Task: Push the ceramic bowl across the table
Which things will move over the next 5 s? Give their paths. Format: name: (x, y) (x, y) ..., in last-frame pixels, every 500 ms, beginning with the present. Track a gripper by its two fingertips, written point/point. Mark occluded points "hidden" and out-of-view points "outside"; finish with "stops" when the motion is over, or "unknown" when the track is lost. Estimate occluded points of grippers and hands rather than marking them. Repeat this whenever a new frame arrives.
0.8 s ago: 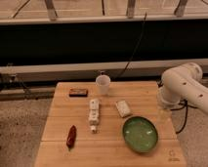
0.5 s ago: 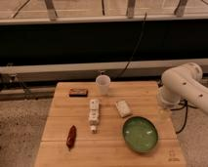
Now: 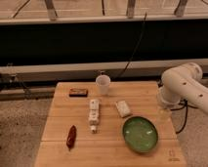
robot's right gripper: (162, 120)/(156, 97) (162, 120)/(156, 97) (159, 124)/(153, 100) (159, 125)/(154, 102) (160, 128)/(155, 104) (160, 124)/(157, 111) (161, 120)/(160, 118) (161, 125)/(161, 123) (158, 129)/(158, 127) (153, 130)/(152, 127) (151, 130)/(151, 128)

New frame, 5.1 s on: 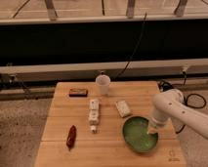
green ceramic bowl: (140, 135) (140, 135) (140, 135) (140, 135) (140, 135) (140, 135) (139, 133) (136, 131) (133, 130) (131, 129) (130, 129)
robot's right gripper: (151, 130)/(150, 127) (149, 130)/(148, 127) (146, 129)/(146, 126) (142, 128)/(142, 126) (137, 126)/(137, 124) (132, 125)/(132, 123) (129, 124)/(128, 122) (125, 123)/(124, 121) (119, 123)/(119, 121) (117, 124)/(116, 122) (117, 125)/(116, 123)

